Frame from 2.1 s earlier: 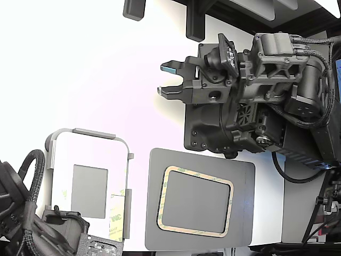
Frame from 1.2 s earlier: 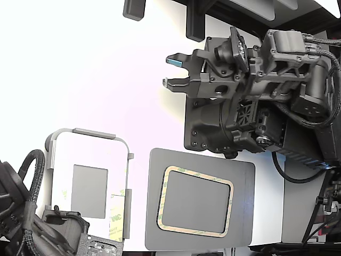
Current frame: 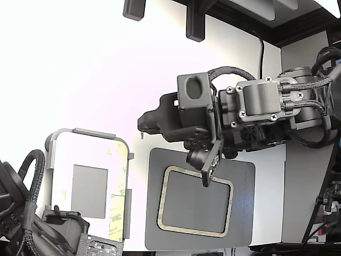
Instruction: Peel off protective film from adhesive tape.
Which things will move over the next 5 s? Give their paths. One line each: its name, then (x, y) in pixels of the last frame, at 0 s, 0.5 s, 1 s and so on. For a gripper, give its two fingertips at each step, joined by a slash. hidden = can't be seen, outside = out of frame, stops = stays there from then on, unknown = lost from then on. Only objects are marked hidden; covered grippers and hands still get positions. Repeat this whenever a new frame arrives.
right gripper: (139, 126)/(142, 134) (130, 148)/(135, 156) (121, 170)/(127, 177) (114, 187)/(120, 192) (107, 201)/(114, 206) (101, 214)/(107, 218) (97, 221)/(104, 224) (95, 225)/(102, 228) stops

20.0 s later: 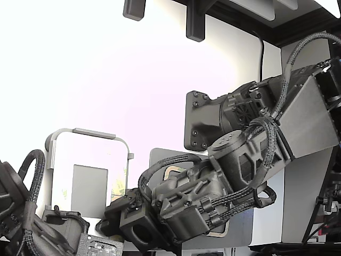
right gripper: (96, 228)/(102, 230) (97, 228)/(102, 230) (97, 228)/(102, 230) (98, 229)/(103, 231) (100, 231)/(103, 232) (101, 233)/(104, 234) (101, 235)/(104, 236) (101, 236)/(104, 237) stops

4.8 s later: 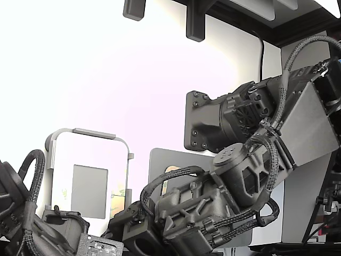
right gripper: (101, 237)/(104, 238) (102, 238)/(104, 239) (102, 238)/(105, 239) (102, 238)/(105, 239) (102, 237)/(105, 238) (102, 235)/(104, 236) (102, 234)/(105, 235) (103, 233)/(106, 234) stops

